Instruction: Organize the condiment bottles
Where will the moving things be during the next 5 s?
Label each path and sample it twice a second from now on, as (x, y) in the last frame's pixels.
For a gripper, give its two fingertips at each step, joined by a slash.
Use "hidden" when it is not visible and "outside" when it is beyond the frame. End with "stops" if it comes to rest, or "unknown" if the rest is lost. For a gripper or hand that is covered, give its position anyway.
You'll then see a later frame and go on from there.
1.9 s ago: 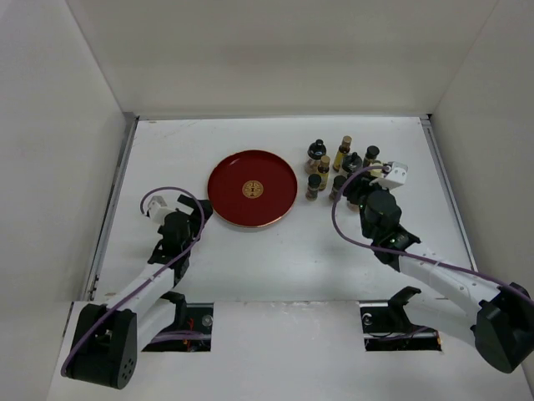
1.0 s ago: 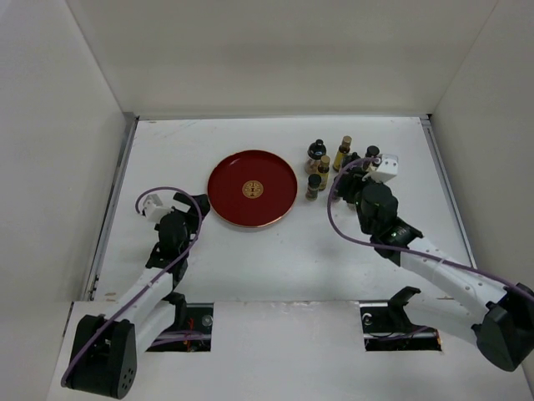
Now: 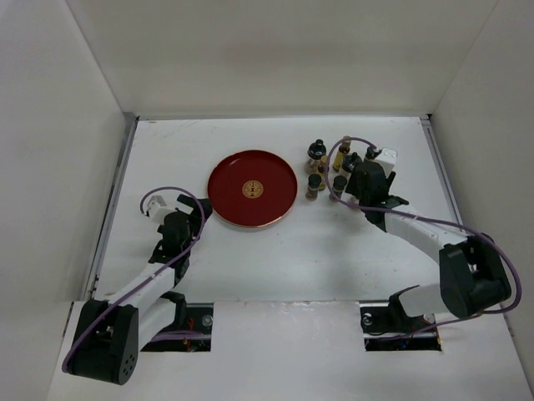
pink-capped spice jar: (355, 196) (351, 174) (295, 158) (239, 159) (221, 171) (219, 177) stops
yellow-label sauce bottle: (323, 173) (323, 173) (323, 173) (323, 173) (323, 173) (323, 173) (323, 173) (323, 173) (324, 168) (300, 154) (257, 153)
robot's right gripper: (355, 181)/(374, 187) (367, 168)/(383, 173) (291, 127)/(306, 128) (232, 152)/(245, 150) (215, 165)/(228, 162) (220, 166)/(242, 161) (311, 133)/(326, 134) (318, 158)/(333, 158) (323, 158)/(332, 159) (310, 140)/(320, 140) (246, 142)/(255, 140)

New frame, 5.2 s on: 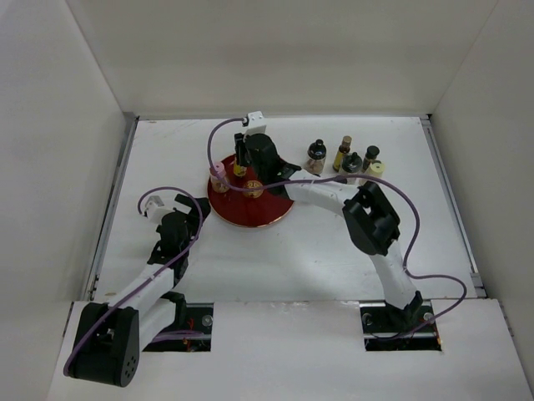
black-lidded jar of brown seasoning: (315, 157) (315, 157) (315, 157) (315, 157) (315, 157) (315, 155) (295, 137) (262, 153) (258, 156) (253, 155) (253, 155)
robot's right gripper: (236, 147)/(245, 145) (222, 150)/(239, 146) (265, 129)/(272, 128) (311, 147)/(332, 147) (306, 147)/(327, 148) (309, 145)/(325, 146) (290, 125)/(308, 124) (256, 142)/(272, 140) (252, 148)/(268, 146) (261, 145)/(277, 143) (309, 168)/(329, 167)

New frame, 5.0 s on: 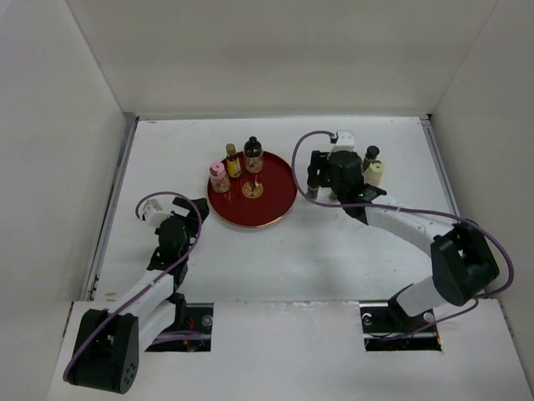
small black-capped spice shaker: (313, 187) (313, 187) (308, 178) (290, 164) (270, 162) stops
small black-capped spice shaker: (337, 189) (337, 189) hidden hidden hidden hidden hidden (337, 188) (335, 186) (321, 176) (276, 167)
robot's right gripper: (309, 168)/(329, 168) (308, 178)/(325, 177) (306, 179)/(318, 178) (275, 141)/(288, 139) (264, 156)/(276, 154) (262, 156)/(280, 154) (287, 151)/(302, 151) (332, 171)/(354, 175) (332, 176)/(344, 178) (319, 160)/(332, 161) (269, 161)/(281, 159)

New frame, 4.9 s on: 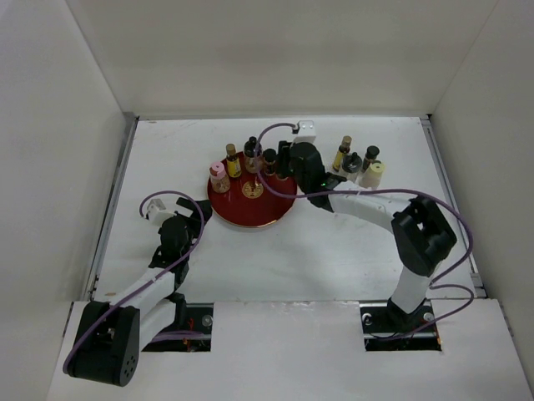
small black-capped spice shaker: (283, 166) (242, 171) (240, 179) stops
black-lidded jar of white seasoning: (350, 170) (350, 170) (350, 170) (350, 170) (350, 170) (350, 170) (350, 170) (350, 170) (350, 168) (317, 174) (249, 197)
robot's right gripper: (276, 157)/(289, 156) (235, 163)/(247, 161) (231, 171)/(249, 167) (254, 165)/(271, 162) (336, 157)/(357, 161) (342, 155)/(365, 160) (347, 155)/(369, 160) (346, 157)/(369, 162) (348, 156)/(366, 160) (312, 165)/(331, 166) (241, 191)/(259, 185)

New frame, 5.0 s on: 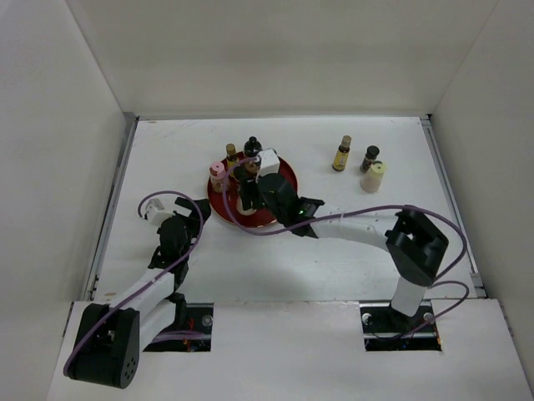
black-lidded jar of white seasoning: (247, 198) (231, 203) stops
yellow-label sauce bottle: (342, 154) (342, 154) (342, 154) (342, 154) (342, 154) (343, 154) (335, 159) (284, 170) (262, 173) stops
robot's right gripper: (241, 191)/(259, 185) (222, 197)/(240, 190) (248, 183)/(262, 178) (338, 134)/(359, 137) (340, 136)/(358, 138) (343, 139)/(351, 140) (339, 140)/(348, 141) (276, 160)/(285, 158) (258, 161)/(267, 159) (251, 158)/(267, 154) (324, 147)/(330, 148)

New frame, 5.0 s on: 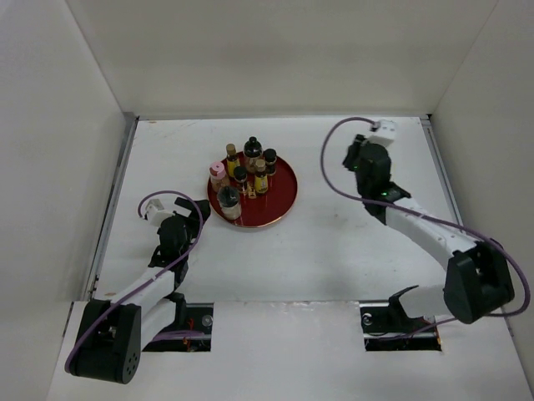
white shaker with pale yellow cap: hidden (373, 177) (368, 177) (335, 183) (281, 196) (253, 209) stops
small black-capped spice shaker: hidden (369, 159) (369, 159) hidden (369, 159) (369, 159) (369, 159) (369, 159) (369, 159) (339, 164) (288, 172)
robot's right gripper: (348, 147)/(357, 149) (373, 161)/(393, 170) (372, 159)/(385, 164) (327, 161)/(342, 163) (269, 184)/(283, 183) (246, 196)/(262, 193) (304, 166)/(312, 166) (364, 140)/(386, 149) (366, 149)/(379, 153) (350, 144)/(363, 147) (283, 164)/(295, 163)

